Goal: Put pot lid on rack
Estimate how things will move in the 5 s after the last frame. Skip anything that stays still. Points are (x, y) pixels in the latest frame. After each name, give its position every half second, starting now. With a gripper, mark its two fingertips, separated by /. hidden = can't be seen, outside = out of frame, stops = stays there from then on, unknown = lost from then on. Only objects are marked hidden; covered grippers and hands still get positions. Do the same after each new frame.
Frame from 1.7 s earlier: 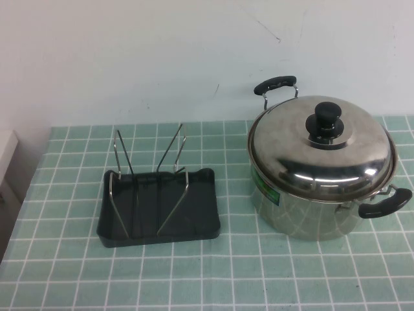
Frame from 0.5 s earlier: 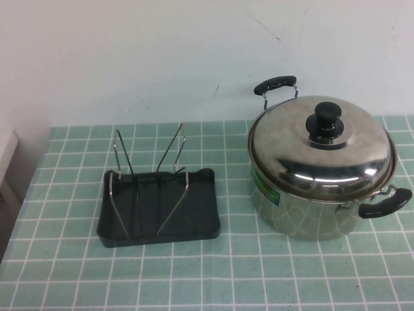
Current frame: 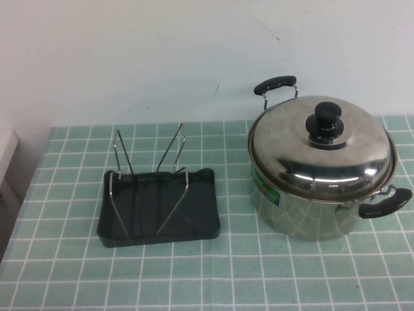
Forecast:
robot's right gripper: outside outside outside outside outside outside outside outside outside outside (322, 92)/(359, 68)

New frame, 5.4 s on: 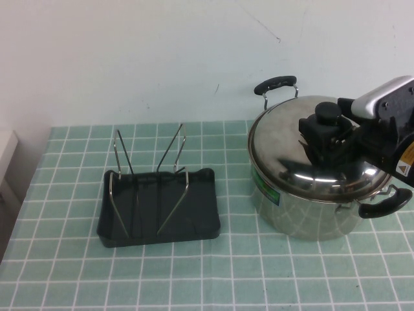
steel pot lid with black knob: (322, 146) (321, 139) (327, 67) (181, 170) (124, 230) (91, 251) (47, 206) (89, 167) (132, 129) (149, 137) (154, 158)
robot's left gripper: outside outside outside (55, 263)/outside (66, 283)/(10, 283) (35, 280)/(27, 280) (3, 204)/outside (111, 107)/(114, 105) (150, 107)/(154, 106) (184, 145)/(188, 145) (178, 152)/(204, 155)
robot's right gripper: (305, 121)/(339, 101) (311, 110)/(329, 98) (343, 27)/(366, 7) (174, 174)/(188, 122) (121, 227)/(140, 167) (103, 226)/(122, 172) (133, 115)/outside outside outside outside outside

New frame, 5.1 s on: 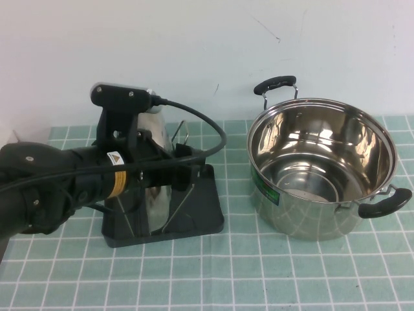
robot's left gripper: (170, 148)/(206, 154) (107, 56)/(117, 59) outside (31, 224)/(32, 224) (37, 262)/(38, 262) (44, 275)/(44, 275) outside outside stops

